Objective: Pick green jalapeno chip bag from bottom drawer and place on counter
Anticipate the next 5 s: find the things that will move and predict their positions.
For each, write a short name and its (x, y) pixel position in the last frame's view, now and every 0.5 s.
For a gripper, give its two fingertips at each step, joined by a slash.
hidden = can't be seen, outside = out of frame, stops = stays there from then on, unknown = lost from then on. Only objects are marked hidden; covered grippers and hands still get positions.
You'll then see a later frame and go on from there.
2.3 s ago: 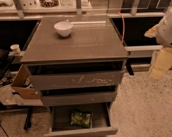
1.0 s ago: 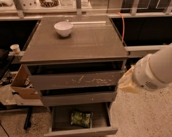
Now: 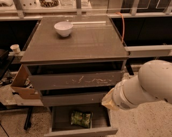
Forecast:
robot gripper with yellow fingers: (102, 100)/(102, 104) (99, 106)/(99, 110) (95, 111)/(95, 114) (92, 113)/(92, 116) (91, 112)/(90, 115) (89, 109)/(88, 113) (86, 107)/(86, 110) (87, 107)/(87, 110) (89, 110)/(89, 112) (91, 117)/(91, 119) (91, 119)/(91, 122)

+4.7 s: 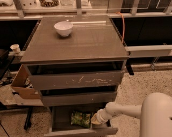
robot gripper with yellow fingers: (91, 119)/(91, 122) (91, 119)/(91, 122) (91, 119)/(90, 121) (89, 118)/(89, 121) (87, 117)/(87, 120) (87, 117)/(87, 120) (87, 117)/(87, 120) (86, 115)/(86, 122) (86, 113)/(86, 123) (86, 116)/(87, 120) (86, 113)/(86, 123)

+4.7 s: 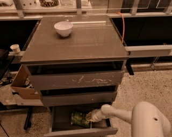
green jalapeno chip bag: (82, 119) (82, 119) (82, 119) (82, 119) (81, 119) (81, 119) (81, 118) (81, 118) (82, 118) (82, 117) (83, 114)
robot gripper with yellow fingers: (86, 116)/(87, 120) (86, 112)/(86, 125) (86, 111)/(85, 126) (86, 111)/(85, 126) (85, 112)/(85, 126) (85, 114)/(85, 125) (85, 115)/(84, 123) (86, 116)/(85, 123) (86, 115)/(86, 122) (87, 114)/(87, 120) (88, 111)/(88, 117)

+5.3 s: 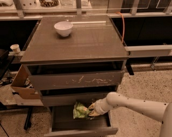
green jalapeno chip bag: (83, 112) (83, 112) (84, 110) (86, 105) (85, 100) (83, 95) (80, 84) (79, 82) (78, 78) (77, 65) (74, 52)
robot gripper with yellow fingers: (88, 108)/(89, 115) (88, 108)/(89, 115) (90, 107)/(89, 113) (92, 102)/(92, 109) (92, 97)/(92, 104) (91, 92)/(90, 99) (88, 80)/(87, 88) (88, 78)/(87, 86) (87, 73)/(86, 81) (86, 59)/(85, 68) (83, 45)/(83, 54)

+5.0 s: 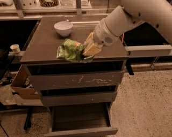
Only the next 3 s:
green jalapeno chip bag: (74, 52) (69, 44) (67, 41) (68, 45) (68, 47) stops
robot gripper with yellow fingers: (83, 45)/(83, 54) (77, 38)/(77, 46) (75, 36)/(75, 43) (75, 40)/(75, 47) (75, 41)/(74, 48) stops

